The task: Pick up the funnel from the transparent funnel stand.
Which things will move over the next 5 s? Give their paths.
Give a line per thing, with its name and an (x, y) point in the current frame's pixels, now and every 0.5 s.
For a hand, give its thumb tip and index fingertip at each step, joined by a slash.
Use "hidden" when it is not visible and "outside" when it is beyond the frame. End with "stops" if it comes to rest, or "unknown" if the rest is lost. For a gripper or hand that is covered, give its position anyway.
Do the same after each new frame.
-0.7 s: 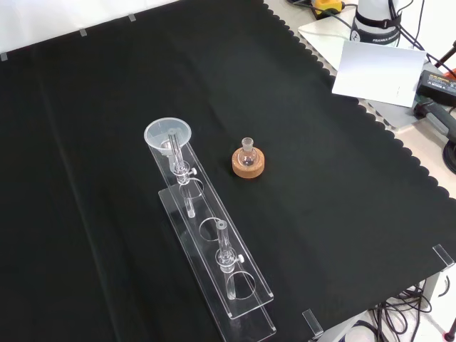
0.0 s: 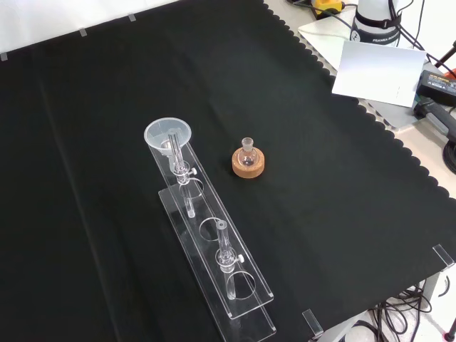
translucent plastic funnel: (168, 140) (168, 140) (168, 140) (168, 140) (168, 140) (168, 140) (168, 140) (168, 140) (168, 140) (170, 135) (173, 124)
white robot hand: outside outside outside outside (195, 64)/(133, 55) (199, 90)/(135, 85) (203, 123)/(136, 123) (206, 135)/(135, 139) (206, 142)/(136, 148) (203, 144)/(138, 148) (199, 138)/(142, 136)

